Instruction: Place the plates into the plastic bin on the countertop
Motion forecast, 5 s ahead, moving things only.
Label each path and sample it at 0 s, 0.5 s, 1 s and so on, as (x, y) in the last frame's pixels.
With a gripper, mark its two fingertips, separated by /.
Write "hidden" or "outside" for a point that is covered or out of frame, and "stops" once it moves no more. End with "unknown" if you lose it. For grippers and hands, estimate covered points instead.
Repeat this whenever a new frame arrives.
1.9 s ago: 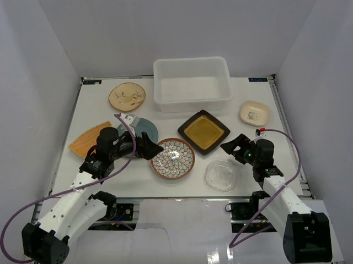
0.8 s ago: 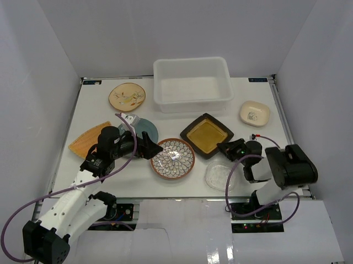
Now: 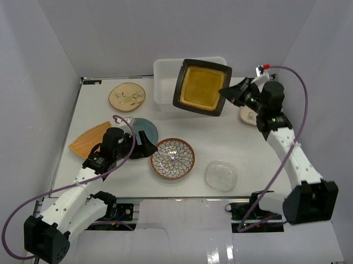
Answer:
black and amber square plate: (202, 87) (193, 72) (191, 94) (189, 95) (189, 95) hidden (189, 95) stops
brown-rimmed petal pattern plate: (173, 158) (173, 158) (173, 158) (172, 159) (173, 151) (187, 90) (195, 79) (193, 86) (190, 90) stops
robot's left gripper: (144, 150)/(157, 148) (144, 165)/(157, 160) (147, 168)/(159, 162) (155, 164)/(157, 163) (154, 164)/(154, 164) (168, 96)/(168, 96) (180, 82)/(180, 82) (179, 88)/(181, 87) (172, 88)/(185, 82) (145, 67)/(160, 62) (98, 110)/(107, 98)
robot's right gripper: (220, 90)/(221, 90) (206, 69)/(207, 69) (200, 89)/(207, 92) (201, 85)/(213, 87) (211, 121)/(222, 122) (237, 121)/(237, 121) (224, 130)/(224, 130) (221, 132)/(223, 132) (209, 136)/(219, 137) (178, 148)/(188, 151) (153, 139)/(160, 143)

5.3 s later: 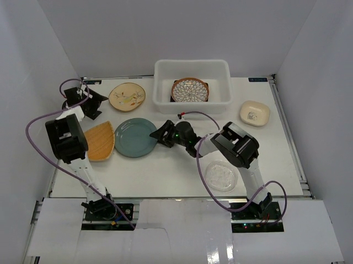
teal round plate: (136, 137) (139, 139) (162, 134) (176, 101) (187, 78) (194, 87) (196, 89) stops
beige bird pattern plate: (127, 97) (127, 97) (127, 96) (128, 98) (132, 96) (145, 78) (180, 76) (193, 82) (191, 85) (187, 88) (185, 89)
robot's left gripper: (101, 111)/(107, 98) (105, 106)/(110, 94) (113, 102)/(116, 95) (115, 104)/(116, 103) (112, 107)/(112, 106) (120, 87)/(121, 85) (170, 75)/(170, 74) (178, 85)/(184, 80) (161, 70)/(173, 66) (137, 105)/(152, 105) (136, 134)/(151, 139)
robot's right gripper: (150, 135)/(156, 140) (153, 137)/(154, 137) (184, 138)/(184, 138) (199, 80)/(199, 80) (204, 75)/(205, 76) (203, 80)/(214, 87) (213, 73)/(227, 77) (215, 97)/(220, 97) (169, 137)/(182, 136) (126, 145)/(139, 144) (107, 140)/(117, 141)

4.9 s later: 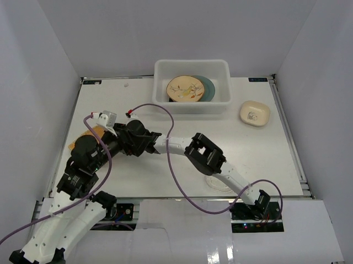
orange woven fan-shaped plate: (94, 141) (106, 145) (163, 99) (175, 92) (185, 87) stops
small cream square plate: (255, 113) (255, 113) (255, 113) (255, 113) (255, 113) (255, 113) (251, 105) (209, 64) (191, 80) (186, 85) (186, 85)
clear glass plate: (221, 176) (221, 176) (221, 176) (221, 176) (221, 176) (221, 176) (220, 177) (208, 174) (189, 123) (184, 103) (185, 95)
robot's left gripper: (137, 131)/(151, 136) (133, 130)/(150, 135) (147, 130)/(159, 137) (172, 154)/(183, 156) (185, 172)/(198, 175) (199, 170)/(211, 175) (206, 170)/(209, 171) (193, 171)/(193, 171) (166, 122)/(166, 122) (165, 82)/(165, 82) (172, 78)/(174, 77)
robot's right gripper: (107, 141)/(119, 141) (126, 144)/(126, 144) (183, 98)/(183, 98) (204, 82)/(206, 83) (244, 88)/(250, 93) (265, 115)/(272, 124) (271, 113)/(271, 113) (218, 68)/(218, 68) (195, 84)/(203, 86) (216, 86)/(216, 86) (219, 128)/(219, 128)

